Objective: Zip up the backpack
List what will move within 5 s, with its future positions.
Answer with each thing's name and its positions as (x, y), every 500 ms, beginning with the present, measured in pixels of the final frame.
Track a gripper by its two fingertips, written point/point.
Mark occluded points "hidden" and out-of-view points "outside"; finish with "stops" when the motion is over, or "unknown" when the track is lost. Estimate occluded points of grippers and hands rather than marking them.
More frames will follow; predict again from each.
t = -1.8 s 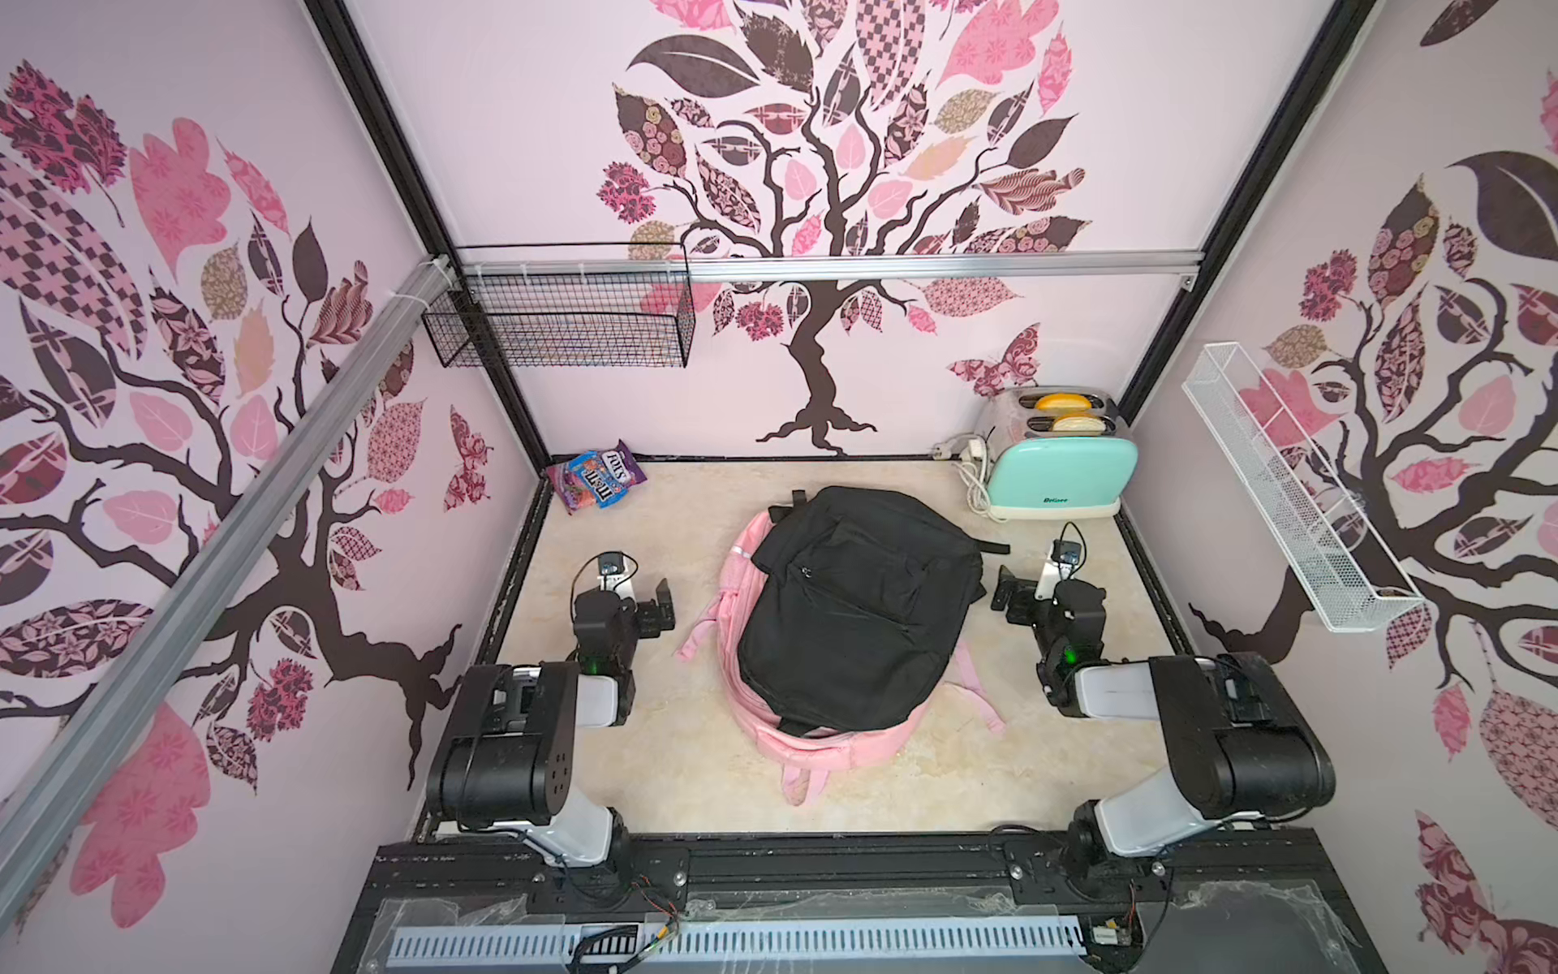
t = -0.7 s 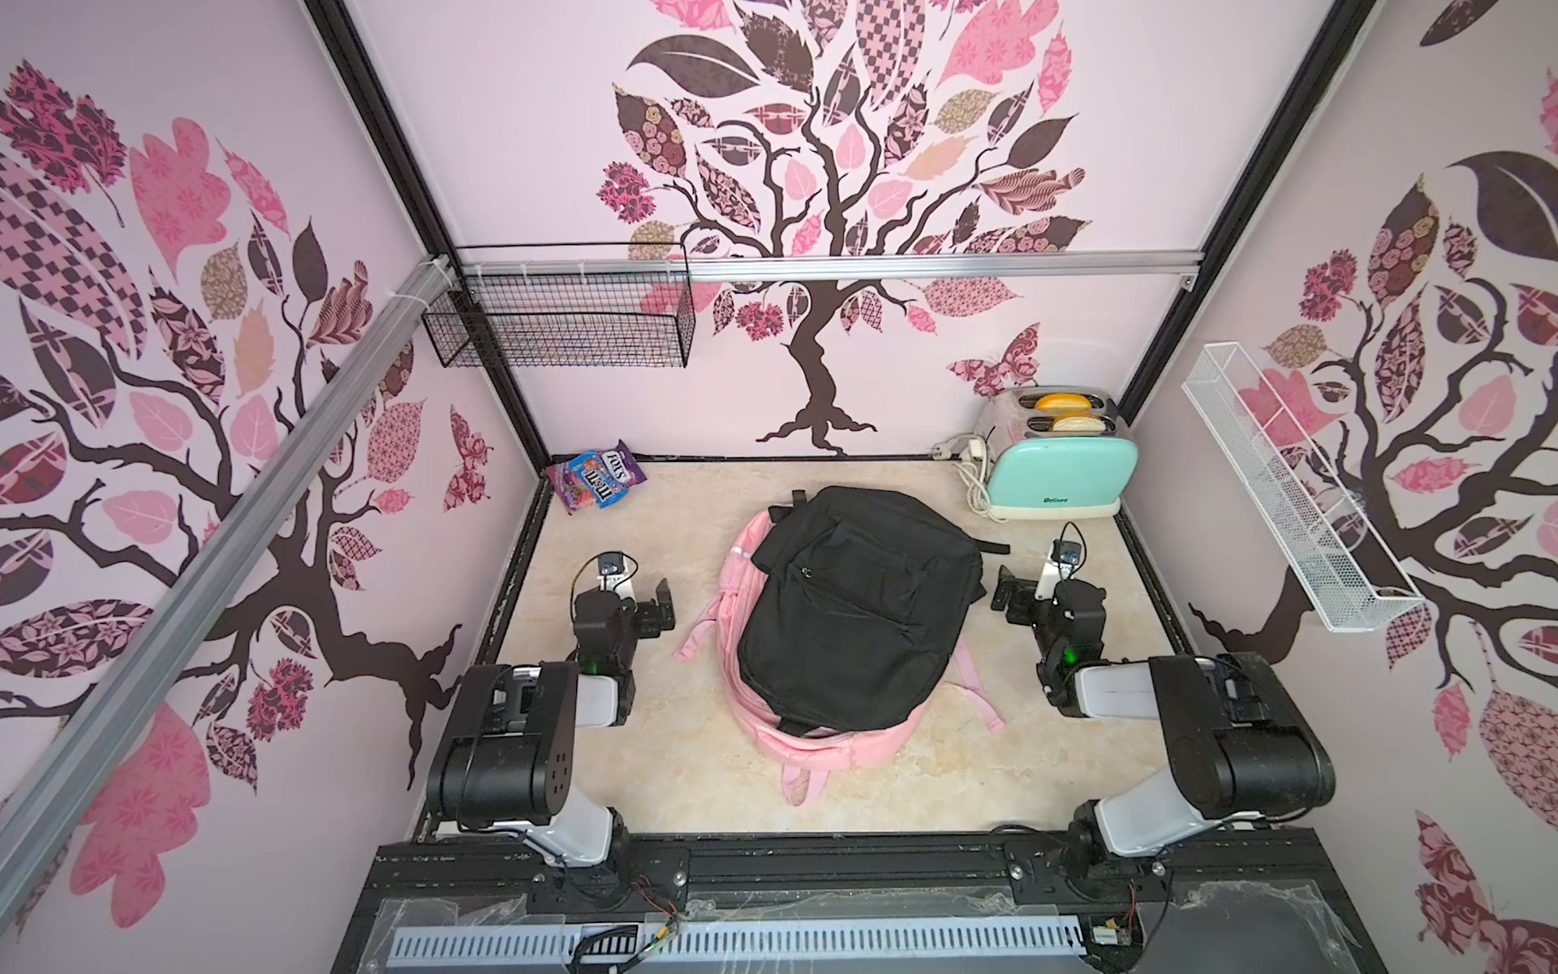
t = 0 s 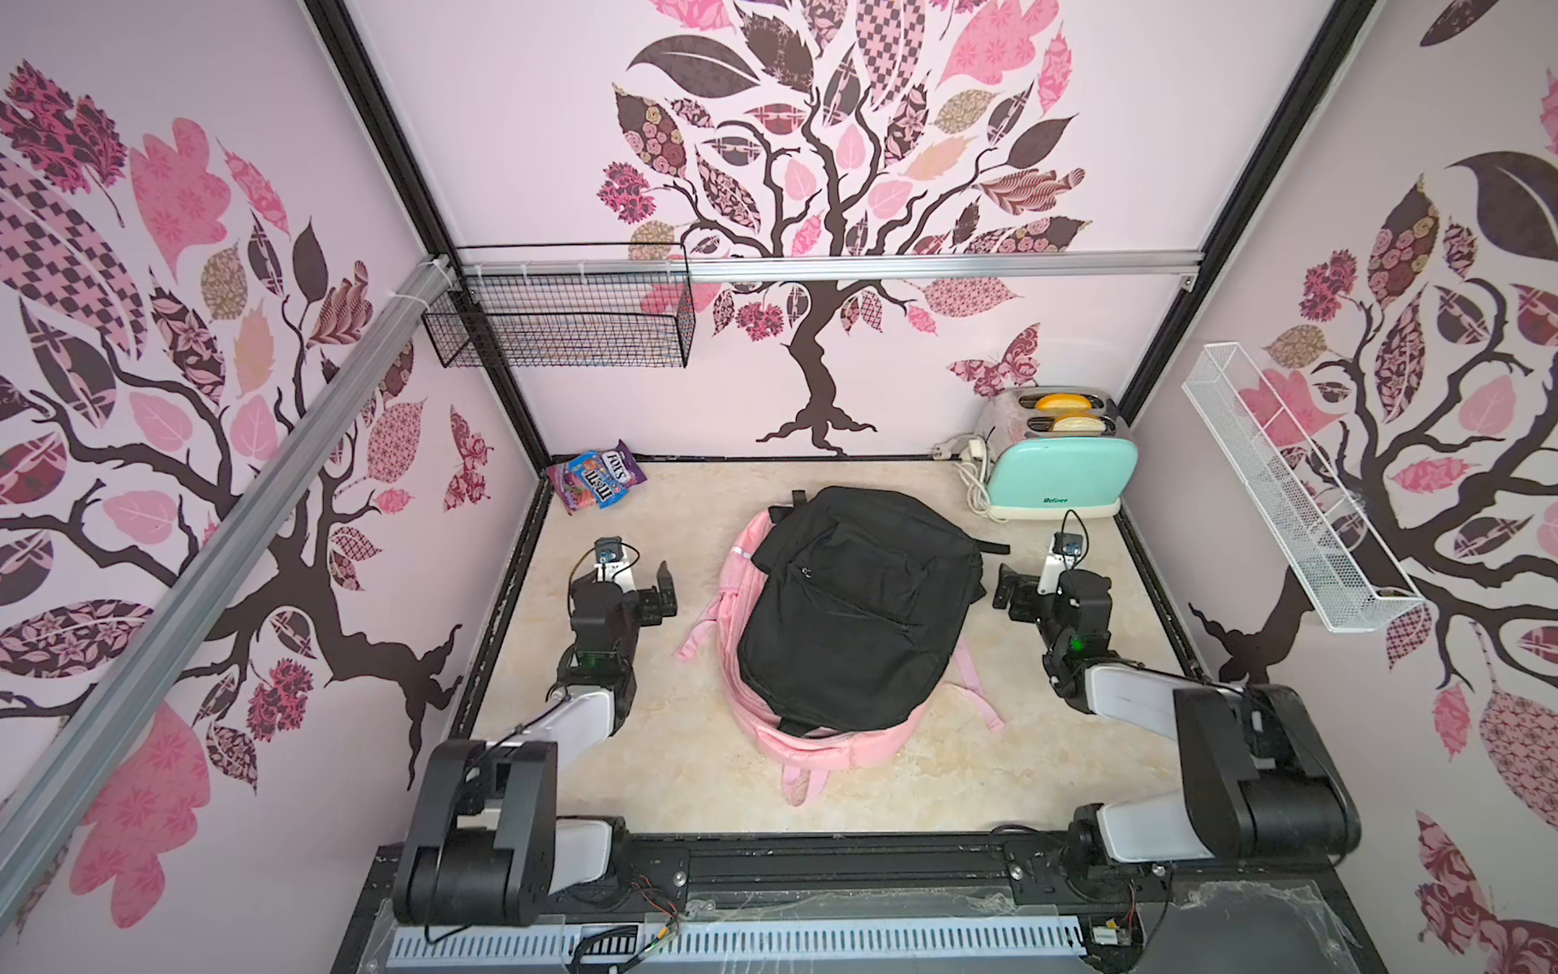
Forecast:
robot's left gripper: (600, 567)/(660, 562) (573, 561)/(629, 528) (590, 589)/(641, 558) (691, 556)/(749, 541) (690, 555)/(750, 546) (683, 562)/(739, 549) (699, 562)/(751, 553) (719, 569)/(770, 563) (740, 563)/(783, 557) (763, 564)/(789, 558) (775, 556)/(777, 555)
robot's right gripper: (1002, 566)/(1060, 573) (977, 502)/(1034, 521) (983, 529)/(1035, 555) (972, 535)/(1023, 553) (940, 549)/(994, 563) (952, 547)/(1015, 561) (986, 534)/(1053, 555) (940, 576)/(994, 601) (950, 576)/(988, 602) (944, 588)/(959, 598) (940, 566)/(941, 566)

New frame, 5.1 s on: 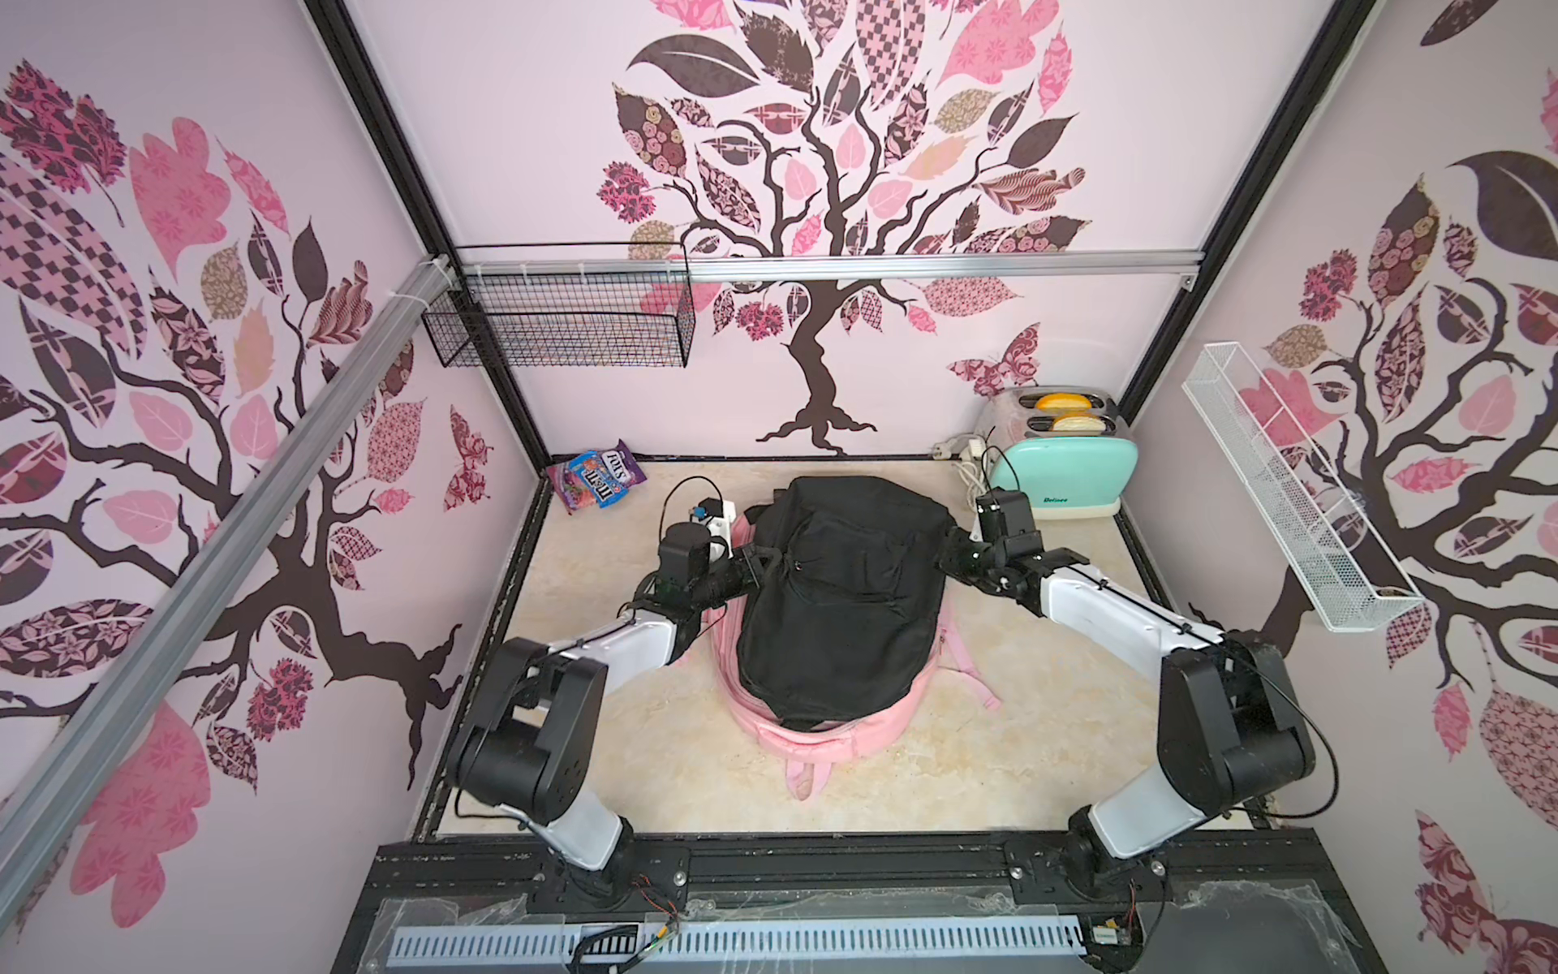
robot's left gripper: (777, 552)/(779, 551) (760, 567)/(762, 567) (722, 633)/(760, 617) (717, 624)/(756, 604) (693, 637)/(735, 613) (715, 618)/(751, 594) (738, 621)/(769, 601) (749, 618)/(757, 612) stops
robot's right gripper: (936, 554)/(938, 555) (913, 534)/(914, 534) (901, 554)/(932, 566) (898, 530)/(934, 542) (844, 570)/(875, 579) (837, 570)/(865, 580) (828, 583)/(855, 594) (810, 590)/(835, 600) (778, 607)/(803, 616) (770, 605)/(794, 614) (762, 601)/(774, 608)

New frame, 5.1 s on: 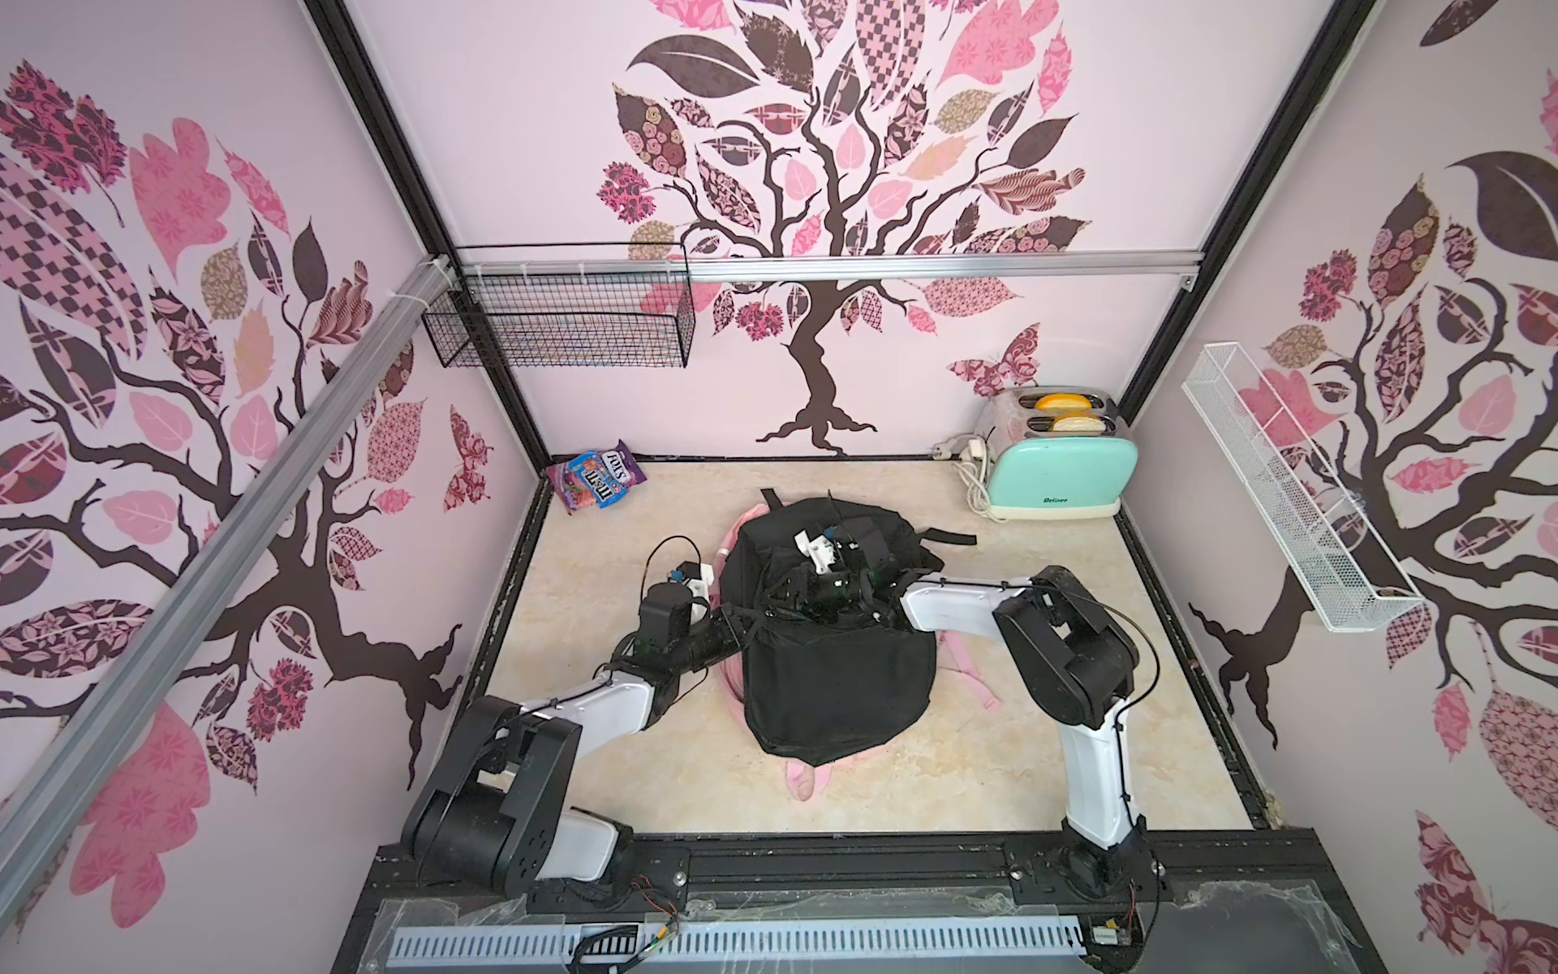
black backpack: (830, 626) (832, 627) (834, 628) (835, 628) (835, 628) (836, 627) (816, 611) (787, 614) (771, 614) stops
pink backpack: (828, 633) (830, 634) (832, 635) (833, 636) (833, 636) (833, 636) (833, 636) (836, 636) (831, 634) (829, 629) (876, 619)
robot's left gripper: (758, 617)/(763, 615) (756, 618)/(761, 616) (759, 619)/(764, 617) (756, 619)/(762, 616) (753, 619)/(759, 617) (756, 617)/(761, 615) (738, 589)/(744, 586) (685, 614)/(692, 610) (693, 630)/(700, 627) stops
robot's right gripper: (759, 600)/(770, 606) (758, 598)/(759, 599) (786, 600)/(787, 600) (831, 601)/(832, 601) (872, 598)/(873, 598) (903, 591)/(904, 592) (945, 557)/(984, 577) (924, 591)/(955, 620) (886, 583)/(907, 610) (881, 598)/(883, 601) (921, 565)/(926, 567)

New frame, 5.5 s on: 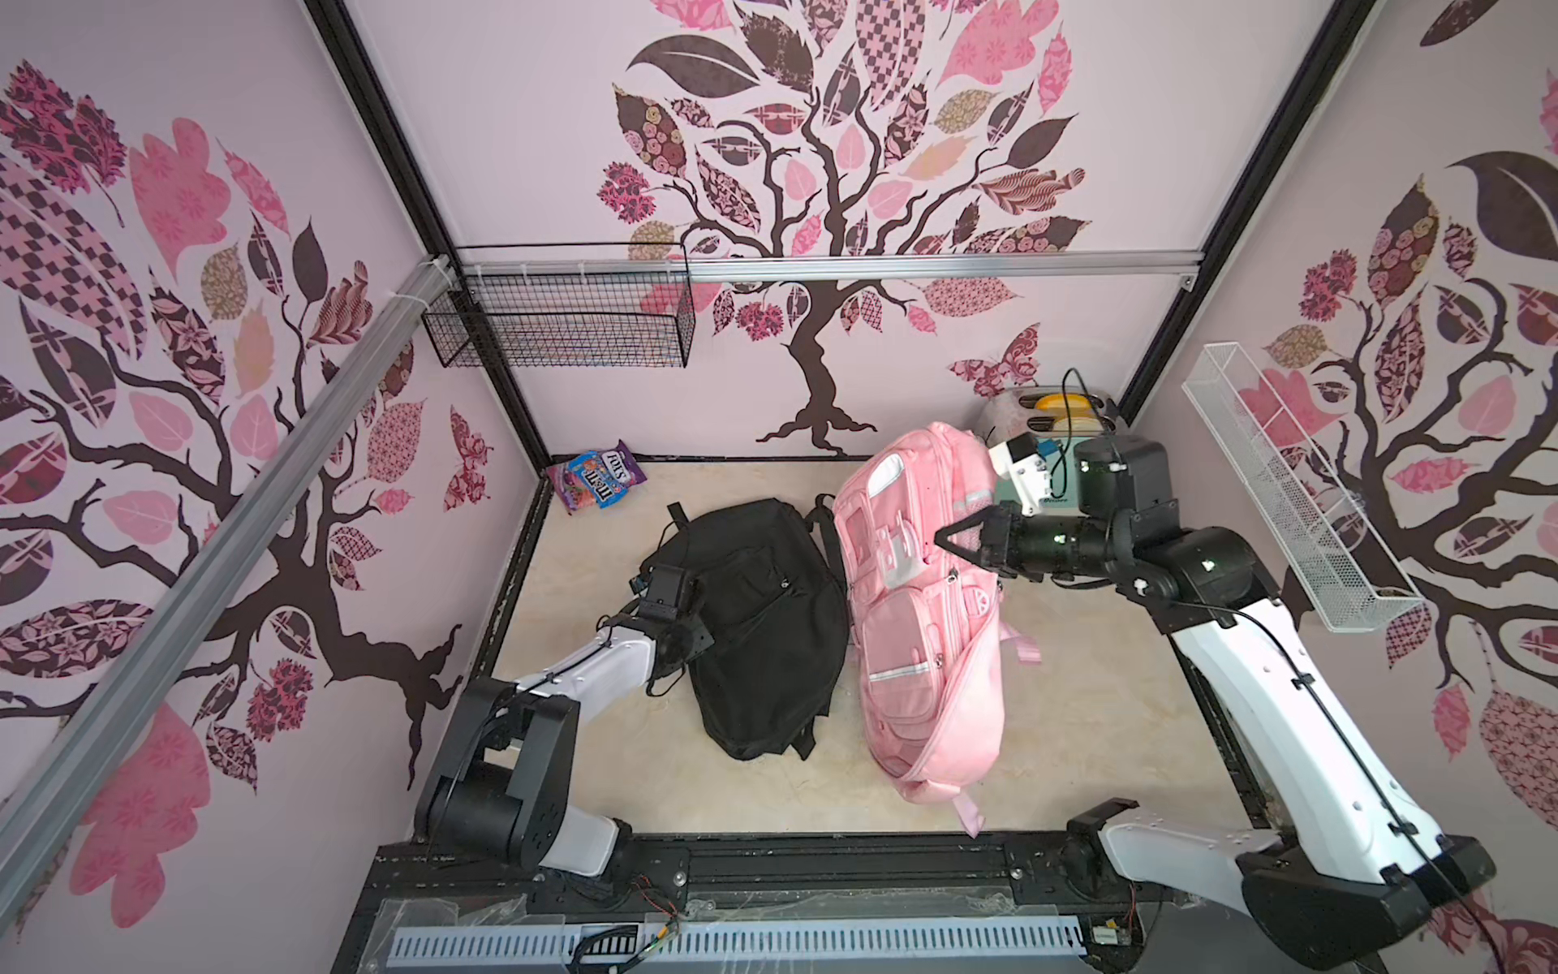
black backpack: (757, 626) (760, 621) hidden (786, 638) (796, 637) (806, 636) (809, 634) stops
pink backpack: (923, 609) (855, 565) (797, 599) (789, 639) (801, 642) (813, 645) (817, 642) (821, 639) stops
robot's left gripper: (685, 643)/(692, 639) (719, 630)/(724, 626) (724, 640)/(729, 636) (730, 638)/(738, 632) (690, 605)/(717, 590) (692, 617)/(723, 600) (712, 633)/(743, 616) (740, 619)/(745, 616) stops
robot's right gripper: (934, 537)/(938, 539) (914, 475)/(913, 478) (862, 517)/(862, 521) (864, 588)/(866, 592) (895, 608)/(899, 611) (890, 603)/(894, 606) (888, 604)/(892, 606) (885, 593)/(890, 596) (900, 576)/(931, 582) (834, 535)/(857, 534) (764, 566)/(781, 562)

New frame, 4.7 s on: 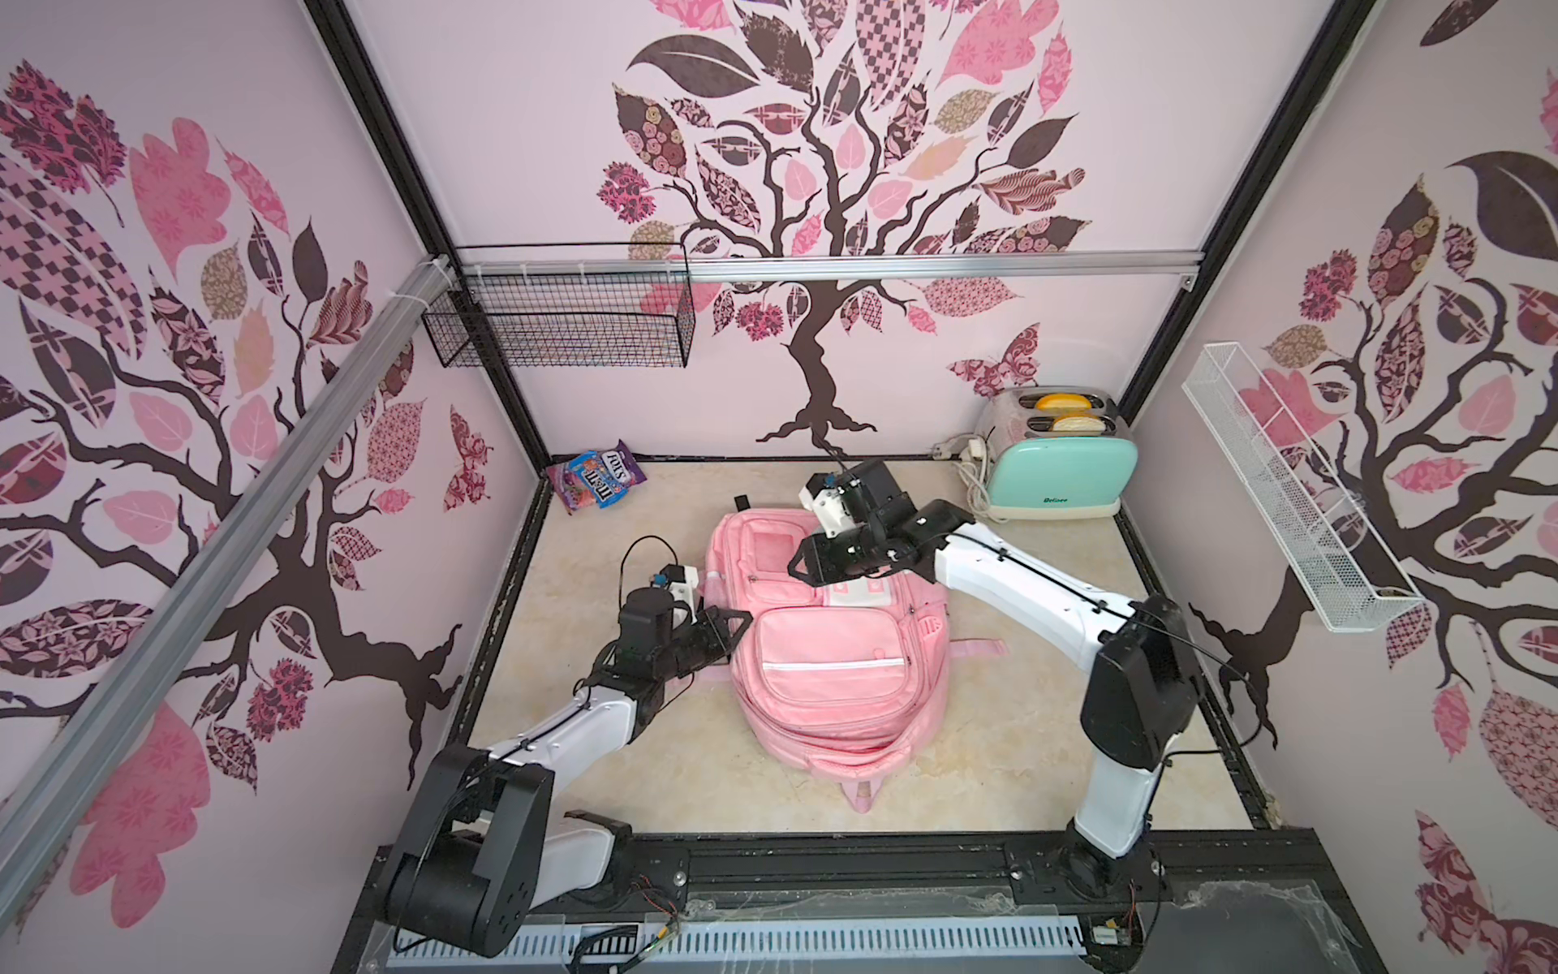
robot's right gripper: (789, 569)/(807, 566) (750, 560)/(769, 555) (742, 569)/(762, 562) (739, 567)/(759, 560) (732, 565)/(752, 557) (738, 562)/(752, 557) (742, 561)/(747, 559) (755, 553)/(758, 553) (762, 560)/(765, 560) (779, 563)/(781, 562) (789, 571)/(791, 570)

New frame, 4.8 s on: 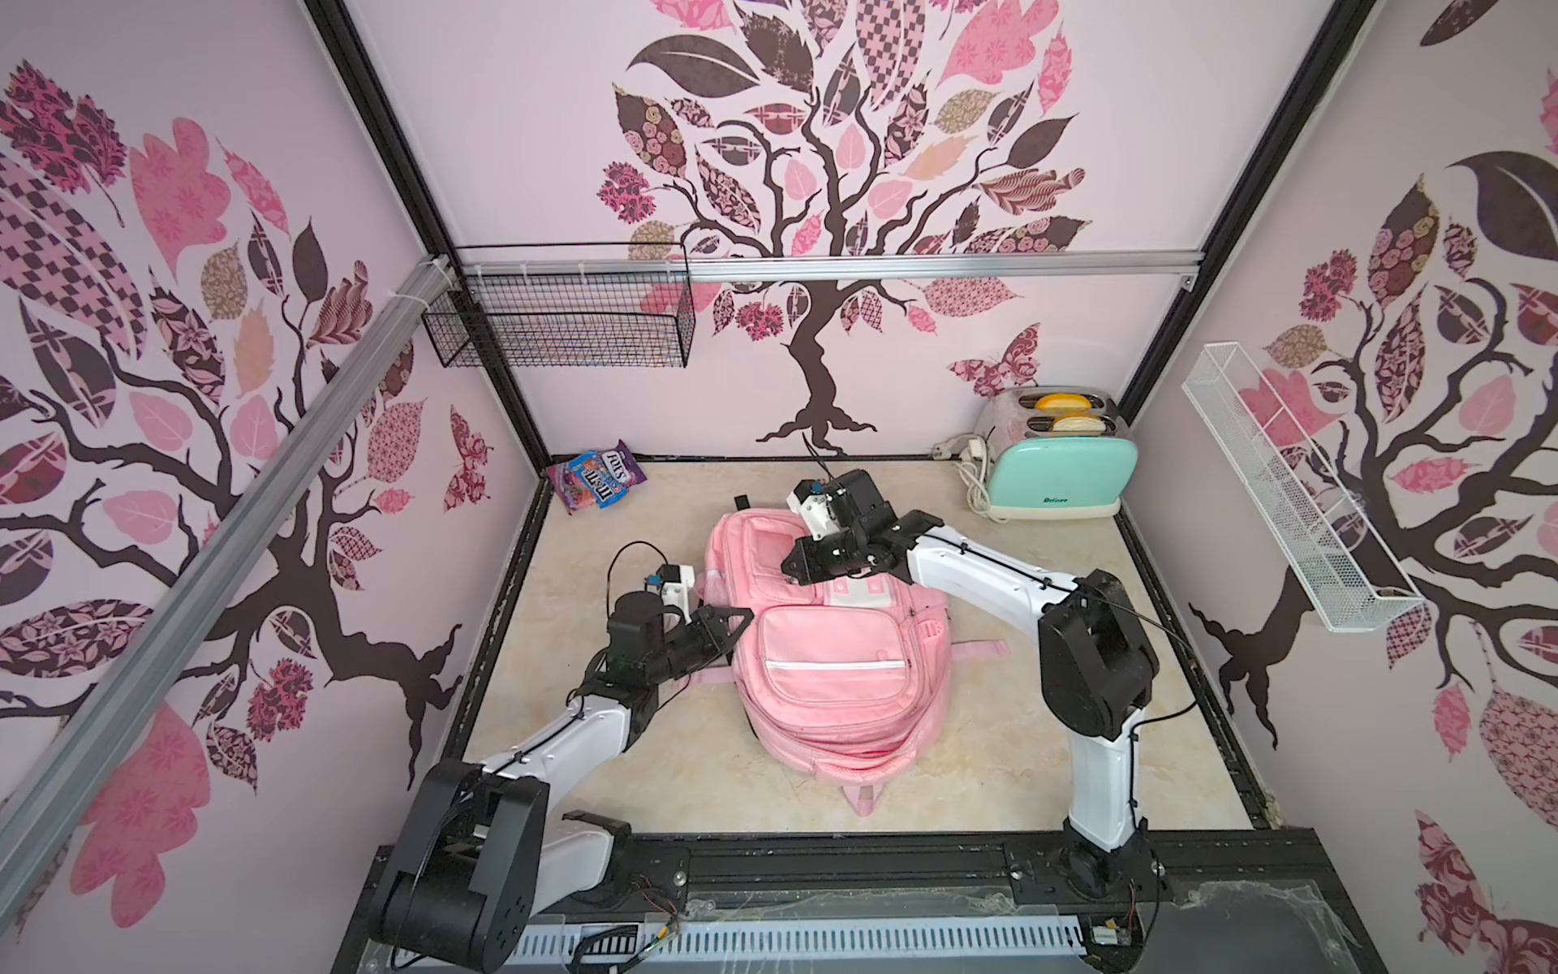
robot's left gripper: (746, 615)/(750, 612) (744, 617)/(748, 614) (743, 619)/(747, 615) (738, 622)/(743, 619) (738, 623)/(742, 620) (740, 620)/(744, 617) (750, 582)/(756, 578) (734, 583)/(745, 574) (660, 564)/(707, 529) (657, 674)/(705, 637) (707, 702)/(719, 692)
robot's right gripper: (784, 567)/(786, 566) (796, 575)/(798, 574) (801, 572)/(810, 570) (859, 524)/(889, 529) (911, 564)/(943, 572) (910, 579)/(911, 579) (939, 554)/(940, 554) (924, 614)/(925, 614) (913, 615)/(955, 629) (934, 606)/(975, 625) (928, 605)/(942, 613)

